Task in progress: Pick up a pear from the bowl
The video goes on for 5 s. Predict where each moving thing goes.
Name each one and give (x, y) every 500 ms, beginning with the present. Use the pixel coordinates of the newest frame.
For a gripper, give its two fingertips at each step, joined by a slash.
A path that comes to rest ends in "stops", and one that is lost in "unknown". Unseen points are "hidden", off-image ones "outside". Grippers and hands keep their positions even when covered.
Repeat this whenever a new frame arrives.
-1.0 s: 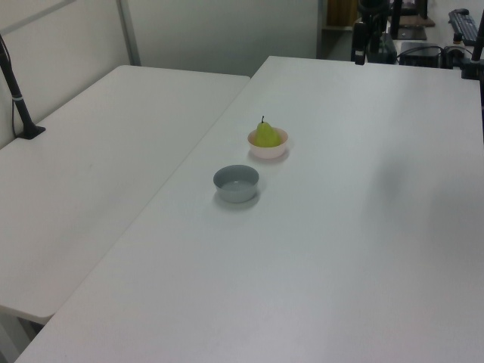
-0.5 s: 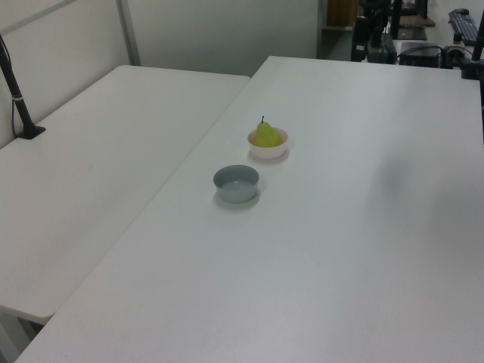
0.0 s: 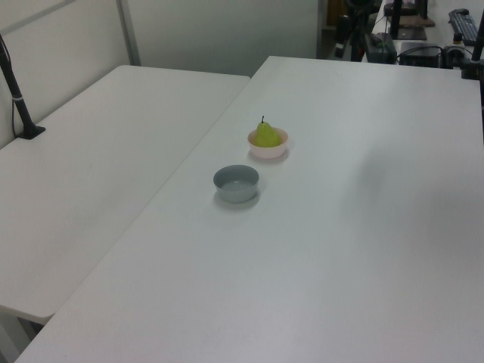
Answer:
green pear: (267, 139) (267, 139) (267, 139) (267, 139) (267, 139) (267, 138) (265, 136) (264, 105) (308, 86) (338, 101) (337, 135)
gripper: (350, 46)/(337, 57) (300, 69)/(286, 81) (275, 99)/(262, 113) (273, 116)/(262, 133) (274, 127)/(265, 145) (271, 132)/(263, 147) (269, 131)/(263, 145) (268, 100)/(260, 113) (313, 82)/(308, 93) (343, 95)/(340, 106) (338, 131)/(338, 144)

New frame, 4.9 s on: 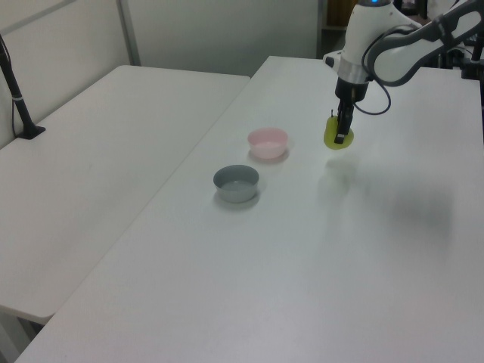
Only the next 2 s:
green pear: (337, 134) (339, 143) (344, 149) stops
gripper: (339, 129)/(338, 142) (340, 137)/(340, 151) (339, 133)/(339, 150) (340, 119)/(339, 137) (361, 56)/(351, 70)

